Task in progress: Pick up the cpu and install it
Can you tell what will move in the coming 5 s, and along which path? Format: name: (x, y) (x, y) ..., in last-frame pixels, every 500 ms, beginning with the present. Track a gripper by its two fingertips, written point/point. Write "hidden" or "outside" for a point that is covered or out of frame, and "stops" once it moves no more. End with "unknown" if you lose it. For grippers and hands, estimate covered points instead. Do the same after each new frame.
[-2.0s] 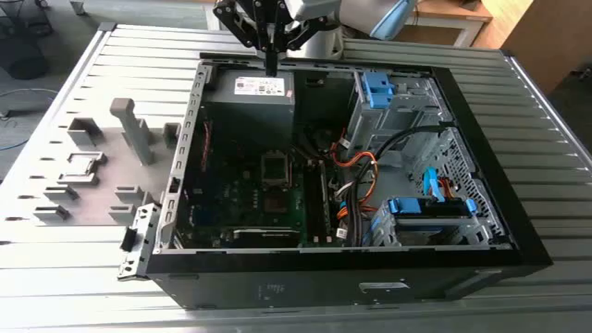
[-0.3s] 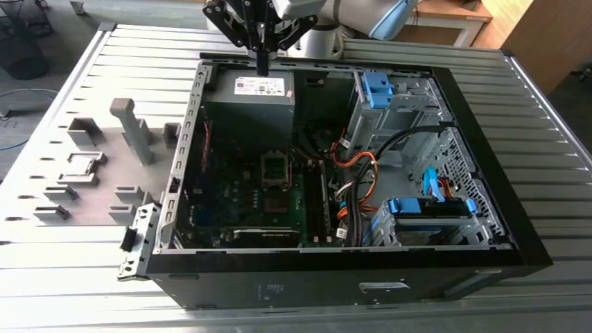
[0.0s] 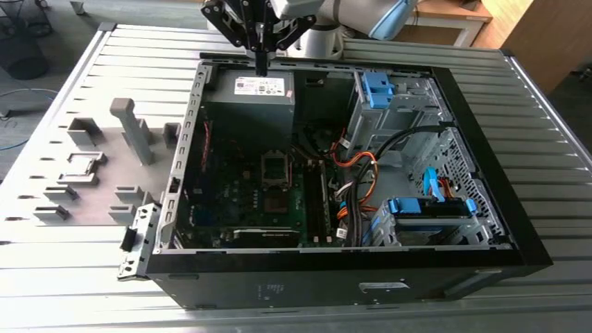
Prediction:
gripper: (263, 74)/(263, 74) (261, 74)/(260, 74) (258, 74)/(258, 74) (255, 74)/(255, 74) (252, 74)/(251, 74) (248, 74)/(247, 74) (243, 74)/(242, 74) (238, 74)/(238, 74) stops

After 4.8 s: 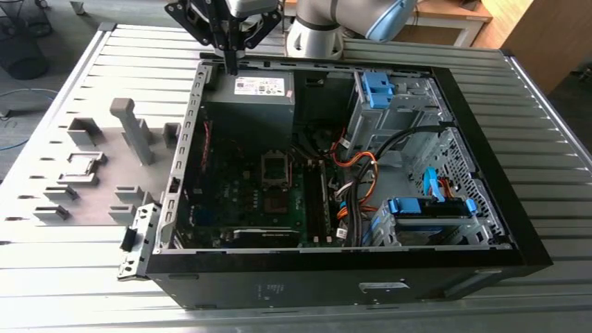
gripper: (235, 74)/(235, 74) (232, 74)/(232, 74) (229, 74)/(228, 74) (224, 74)/(224, 74) (220, 74)/(219, 74) (215, 74)/(215, 74) (210, 74)/(209, 74) (204, 74)/(203, 74) (199, 74)/(199, 74) (194, 75)/(194, 75) (189, 75)/(189, 75)

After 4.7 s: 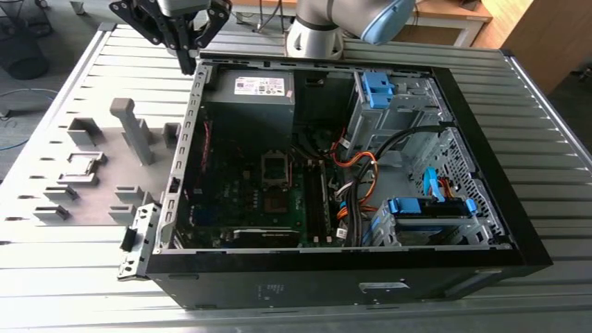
gripper: (192, 75)/(192, 75) (187, 75)/(187, 75) (183, 75)/(182, 75) (179, 75)/(178, 75) (176, 75)/(176, 75) (173, 75)/(173, 75) (172, 75)/(171, 75) (170, 75)/(169, 75) (167, 75)/(167, 75) (164, 75)/(164, 75) (161, 76)/(160, 76)

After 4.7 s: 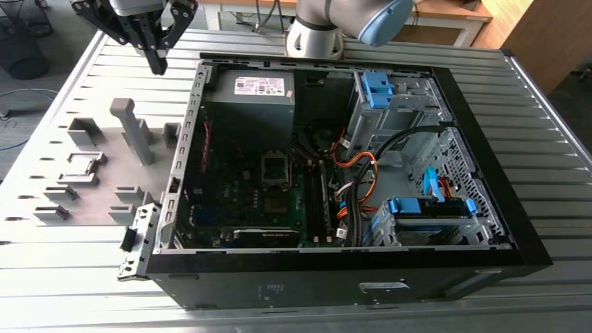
gripper: (163, 76)/(162, 76) (160, 76)/(160, 76) (157, 76)/(157, 76) (154, 77)/(154, 77) (149, 78)/(149, 78) (141, 79)/(141, 79) (133, 79)/(132, 79) (124, 80)/(124, 80) (116, 80)/(115, 80) (108, 81)/(108, 81) (100, 82)/(99, 82)

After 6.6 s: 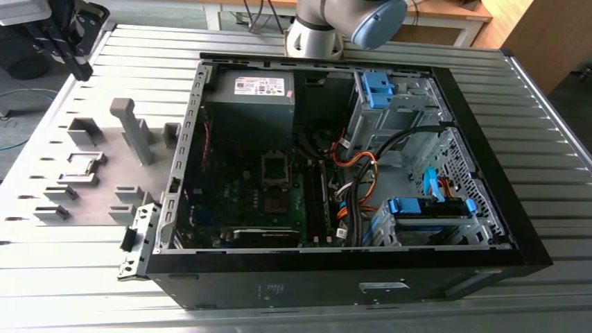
gripper: (90, 84)/(89, 84) (87, 85)/(87, 85) (84, 86)/(83, 86) (80, 88)/(80, 88) (78, 91)/(77, 91) (74, 94)/(74, 94) (70, 96)/(70, 96) (68, 99)/(67, 99) (65, 101)/(65, 101) (63, 103)/(62, 103) (59, 105)/(59, 105)

